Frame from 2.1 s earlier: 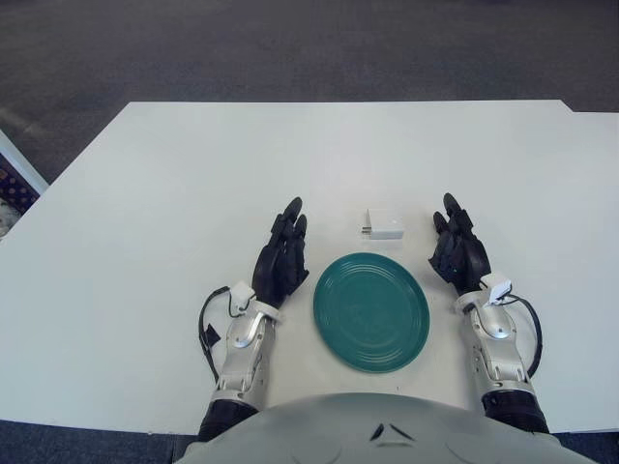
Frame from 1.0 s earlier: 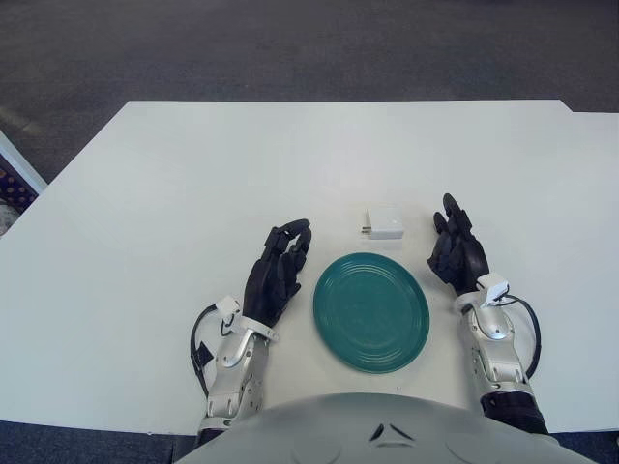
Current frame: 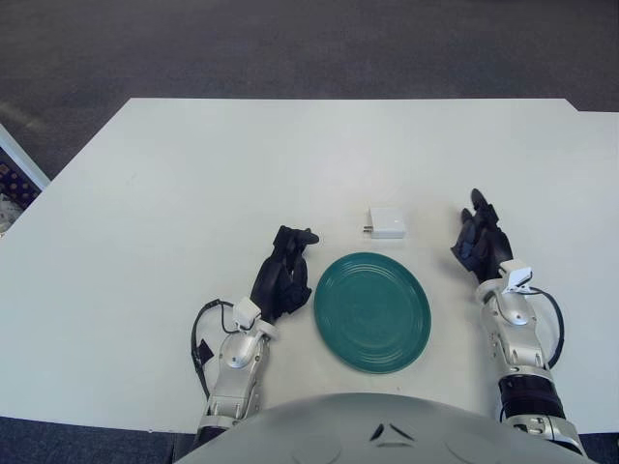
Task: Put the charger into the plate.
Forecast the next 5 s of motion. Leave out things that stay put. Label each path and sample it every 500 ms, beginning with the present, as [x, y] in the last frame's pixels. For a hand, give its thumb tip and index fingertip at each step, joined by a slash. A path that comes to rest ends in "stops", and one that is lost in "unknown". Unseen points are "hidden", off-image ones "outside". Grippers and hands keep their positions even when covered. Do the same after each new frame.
left robot hand: [301, 259]/[317, 239] [302, 250]/[316, 228] [285, 223]/[292, 195] [277, 211]/[272, 177] [279, 212]/[273, 176] [280, 213]/[275, 176] [280, 214]/[278, 176] [279, 214]/[276, 177] [276, 214]/[272, 178] stops
right robot hand: [465, 210]/[475, 190] [433, 202]/[451, 164] [392, 203]/[408, 154] [371, 223]/[380, 170] [369, 233]/[374, 183] [376, 231]/[377, 184] [386, 226]/[383, 183] [398, 231]/[393, 191] [406, 234]/[401, 199] stops

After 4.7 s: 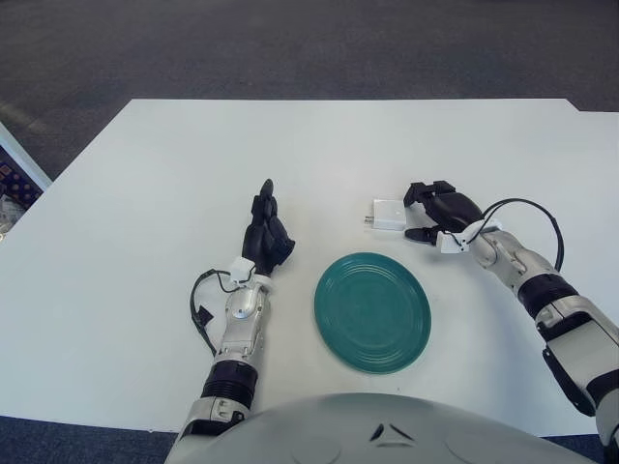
right robot hand: [406, 233]/[406, 205] [404, 232]/[402, 200] [405, 229]/[401, 193] [405, 226]/[400, 186] [401, 228]/[390, 184] [404, 224]/[386, 175] [409, 224]/[387, 171] [403, 226]/[382, 175] [391, 227]/[373, 177] [377, 223]/[367, 176] [370, 224]/[367, 179]

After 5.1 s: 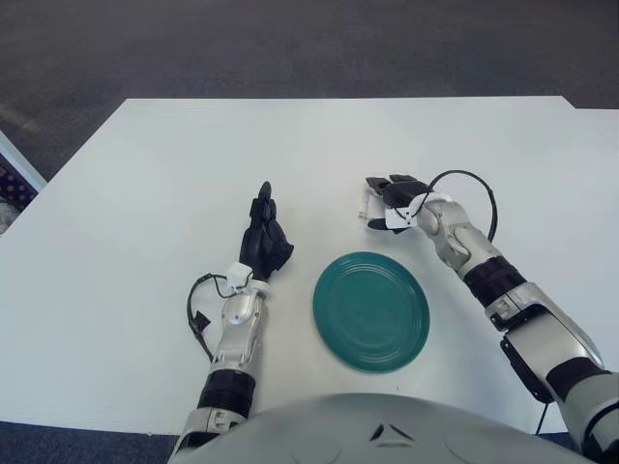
white charger: [382, 213] [384, 210] [384, 210] [392, 208] [398, 207] [403, 210] [404, 211] [403, 211] [404, 207] [405, 185] [405, 160]
left robot hand: [273, 221]/[267, 183] [274, 226]/[268, 186] [274, 227]/[267, 188] [270, 231]/[263, 194] [268, 236]/[261, 198] stops
right robot hand: [369, 224]/[368, 180] [372, 226]/[372, 183] [373, 227]/[372, 183] [383, 226]/[382, 188] [390, 224]/[390, 190] [396, 227]/[396, 194] [396, 227]/[396, 195] [395, 226]/[395, 195] [395, 222]/[398, 191] [396, 202]/[399, 168] [396, 180]/[400, 141]

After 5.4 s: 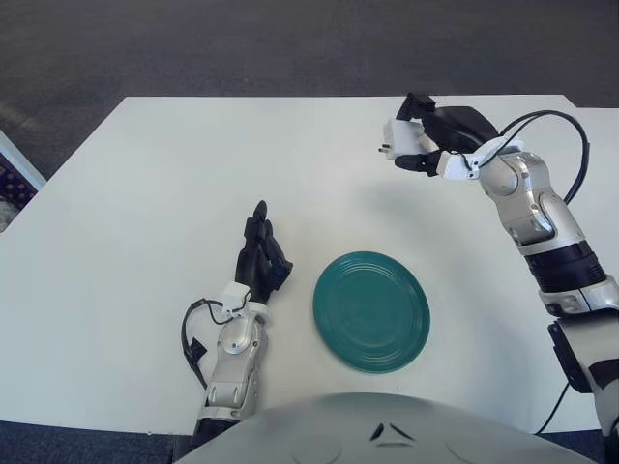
white charger: [405, 139] [393, 175] [381, 218] [378, 252] [380, 279] [381, 300] [377, 306] [371, 308] stops
left robot hand: [270, 236]/[263, 202] [270, 235]/[263, 201] [270, 235]/[263, 200] [270, 235]/[263, 201] [269, 235]/[262, 201] [267, 235]/[260, 201] [268, 230]/[261, 201] [271, 222]/[264, 200] [275, 218]/[268, 200] stops
right robot hand: [397, 161]/[400, 119] [388, 199]/[386, 156] [379, 243]/[368, 199] [381, 275]/[362, 232] [388, 301]/[361, 258] [393, 323]/[359, 278] [390, 329]/[350, 279] [382, 329]/[334, 272] [375, 324]/[326, 259] [371, 315]/[323, 244] [377, 273]/[341, 200]

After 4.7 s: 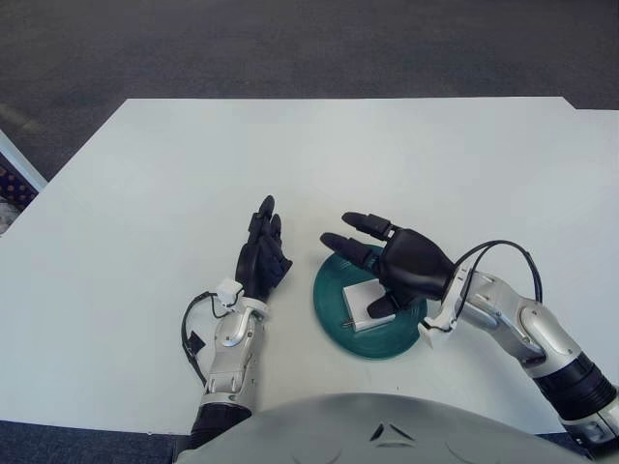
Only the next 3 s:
left robot hand: [277, 216]/[271, 197] [274, 216]/[268, 198] [272, 218]/[266, 199] [269, 220]/[263, 201] [268, 216]/[261, 197] [267, 210]/[259, 193] [269, 208]/[261, 192]
right robot hand: [369, 311]/[322, 238] [382, 247]/[354, 175] [410, 196]/[403, 150] [417, 187]/[424, 164] [420, 187]/[432, 170] [423, 190]/[436, 174] [425, 193]/[439, 178]

